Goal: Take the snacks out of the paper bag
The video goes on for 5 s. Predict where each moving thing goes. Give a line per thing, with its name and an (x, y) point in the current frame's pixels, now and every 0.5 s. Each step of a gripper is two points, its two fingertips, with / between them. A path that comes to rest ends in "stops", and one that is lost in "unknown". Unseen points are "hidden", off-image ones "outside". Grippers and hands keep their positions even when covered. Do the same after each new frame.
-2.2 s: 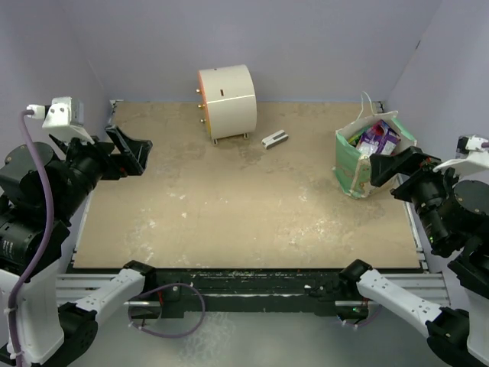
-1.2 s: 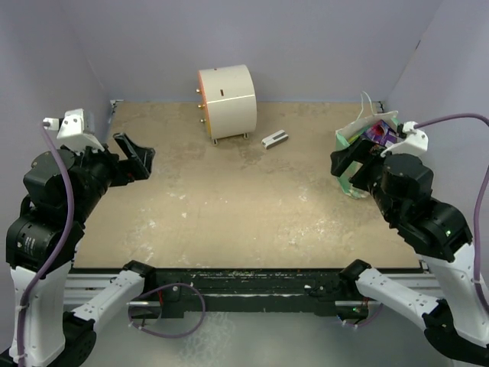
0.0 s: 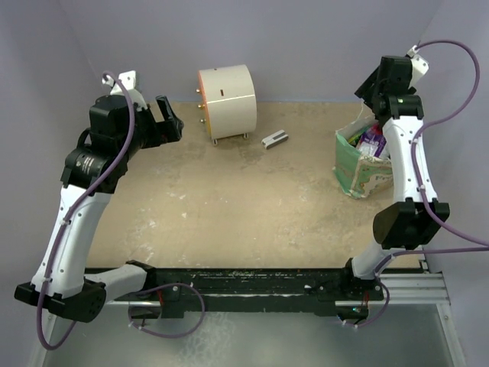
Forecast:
green paper bag: (371, 157) (371, 157) (371, 157) (371, 157) (366, 160) (335, 172) (288, 191) (262, 199) stops
purple snack packet: (378, 141) (378, 141) (378, 141) (377, 142) (367, 146) (334, 159) (284, 179) (256, 190) stops
green and yellow snack packet: (358, 141) (358, 141) (358, 141) (358, 141) (351, 145) (318, 161) (267, 186) (239, 200) stops
robot's left gripper: (151, 127)/(181, 123) (157, 121)/(187, 117) (158, 119)/(187, 114) (160, 118)/(189, 113) (160, 123)/(189, 119) (163, 139)/(189, 134) (164, 171)/(184, 162) (170, 185)/(187, 177) (206, 180)/(219, 173) (207, 184)/(220, 176) (220, 174)/(223, 172)
robot's right gripper: (364, 92)/(381, 105) (356, 93)/(370, 103) (354, 101)/(361, 106) (344, 101)/(344, 101) (331, 113)/(331, 113) (299, 140)/(299, 140) (241, 169)/(241, 169) (209, 181)/(217, 179) (251, 173)/(277, 173) (250, 168)/(278, 165) (250, 159)/(279, 155)

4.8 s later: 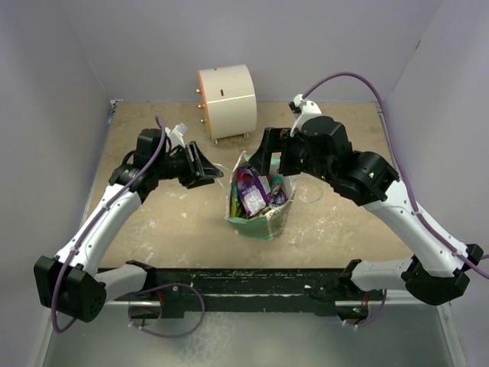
green paper bag: (261, 198) (261, 198) (260, 198) (260, 198) (259, 198) (254, 198) (245, 198) (239, 198) stops
purple snack packet: (253, 191) (253, 191) (253, 191) (253, 191) (253, 191) (248, 192) (238, 174) (238, 152) (312, 131) (349, 159) (343, 152)
green and yellow snack packet: (237, 201) (237, 201) (237, 201) (237, 201) (237, 201) (232, 201) (225, 201) (221, 200) (221, 200) stops
red snack packet: hidden hidden hidden hidden (264, 183) (259, 183) (248, 184) (239, 185) stops
robot's left gripper: (215, 179)/(222, 174) (223, 165)/(223, 165) (219, 168)/(219, 168) (219, 169)/(219, 169) (219, 171)/(219, 171) (209, 173)/(209, 173) (197, 177)/(197, 177) (197, 177)/(197, 177) (200, 175)/(200, 175) (203, 174)/(203, 174) (203, 166)/(203, 166)
robot's right gripper: (251, 159)/(280, 156) (242, 165)/(268, 160) (241, 178)/(253, 175) (239, 172)/(250, 170) (236, 174)/(244, 172) (234, 173)/(234, 173) (217, 169)/(217, 169) (246, 121)/(246, 121) (330, 101)/(330, 101) (364, 139)/(364, 139) (347, 133)/(347, 133)

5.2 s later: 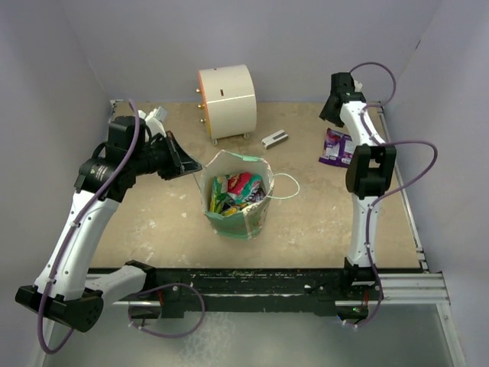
green and yellow snack packet: (219, 195) (218, 196) (217, 196) (217, 196) (217, 197) (217, 198) (218, 196) (226, 183) (262, 147) (309, 126) (342, 147)
robot's left gripper: (201, 166)/(201, 166) (202, 169)/(202, 169) (205, 169)/(205, 169) (205, 169)/(205, 169) (206, 170)/(206, 170) (206, 170)/(206, 170) (205, 170)/(205, 170) (203, 173)/(203, 173) (203, 175)/(203, 175) (201, 171)/(201, 171) (199, 167)/(199, 167)
robot's right gripper: (326, 120)/(336, 125) (315, 136)/(329, 141) (289, 149)/(306, 150) (235, 165)/(251, 162) (212, 188)/(228, 186) (210, 192)/(226, 191) (217, 190)/(217, 190) (224, 178)/(224, 178) (260, 136)/(260, 136) (325, 107)/(325, 107) (349, 140)/(349, 140)

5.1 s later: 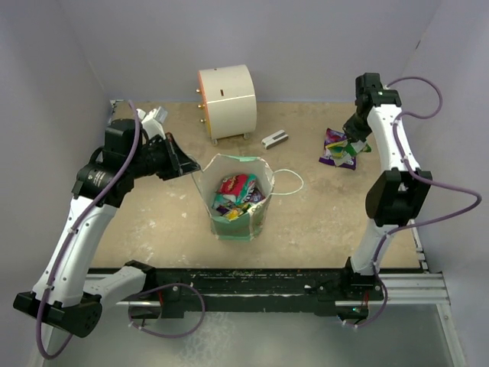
green paper bag: (237, 197) (236, 196) (234, 194) (231, 193) (232, 193) (234, 192) (230, 192) (203, 191) (189, 195) (194, 201) (193, 201)
green Fox's candy packet: (231, 215) (229, 213) (227, 212) (223, 210) (223, 210) (224, 209) (218, 204) (188, 191) (175, 196) (183, 208) (183, 208)
red snack packet: (234, 185) (234, 184) (234, 183) (235, 182) (235, 182) (236, 181) (230, 180) (207, 179) (200, 184) (206, 188) (206, 188)
robot's left gripper: (199, 166)/(199, 166) (198, 159)/(198, 159) (197, 157)/(197, 157) (196, 153)/(196, 153) (196, 153)/(196, 153) (199, 153)/(199, 153) (196, 146)/(196, 146) (174, 133)/(174, 133) (190, 146)/(190, 146) (197, 158)/(197, 158) (198, 159)/(198, 159)
robot's right gripper: (351, 141)/(351, 141) (351, 139)/(351, 139) (346, 133)/(348, 135) (342, 132)/(343, 134) (338, 118)/(349, 133) (334, 114)/(354, 131) (289, 150)/(310, 155) (271, 155)/(291, 158) (223, 186)/(241, 177) (202, 240)/(207, 216) (188, 219)/(191, 206)

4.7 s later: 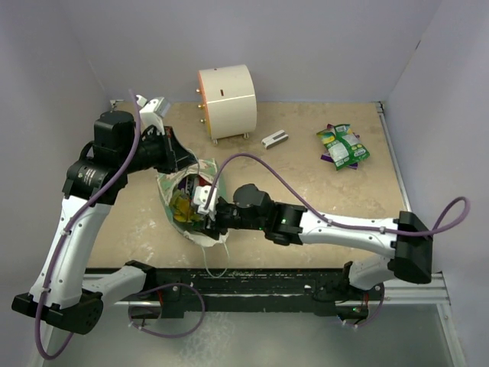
green Fox's candy packet: (183, 208) (183, 208) (185, 210) (187, 213) (202, 205) (223, 193) (264, 164) (314, 135) (349, 141) (345, 137) (342, 137)
red snack packet: (206, 187) (206, 188) (206, 188) (207, 188) (208, 185) (208, 183) (207, 178) (206, 176) (206, 177) (206, 172) (206, 172)
robot's left gripper: (198, 158)/(198, 158) (198, 159)/(198, 159) (197, 161)/(197, 161) (195, 164)/(195, 164) (192, 166)/(192, 166) (192, 165)/(192, 165) (192, 166)/(192, 166) (195, 166)/(195, 166) (197, 153)/(197, 153) stops
robot's right gripper: (191, 227)/(195, 210) (186, 221)/(189, 208) (179, 226)/(183, 210) (181, 213)/(181, 212) (194, 213)/(195, 212) (217, 193)/(217, 192) (262, 148)/(262, 148) (325, 107)/(325, 107) (356, 117)/(357, 117) (348, 128)/(349, 128) (331, 129)/(334, 130)

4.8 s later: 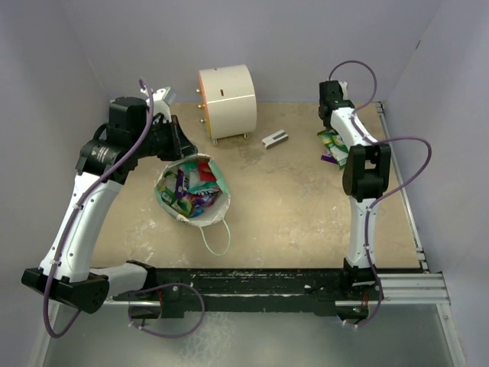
red snack packet: (206, 171) (207, 172) (207, 173) (210, 177) (212, 182) (211, 182) (210, 181) (205, 186) (202, 198) (235, 192) (304, 144)
robot's left gripper: (197, 149)/(197, 149) (196, 150)/(196, 150) (194, 159)/(194, 159) (201, 170)/(201, 170) (203, 170)/(203, 170) (203, 168)/(203, 168) (201, 167)/(201, 167) stops
robot's right gripper: (340, 128)/(342, 128) (321, 128)/(335, 130) (312, 118)/(334, 122) (235, 191)/(249, 174) (201, 215)/(206, 198) (205, 197)/(211, 185) (208, 177)/(211, 172) (212, 178)/(212, 178) (208, 201)/(208, 201) (247, 190)/(247, 190) (319, 127)/(319, 127)

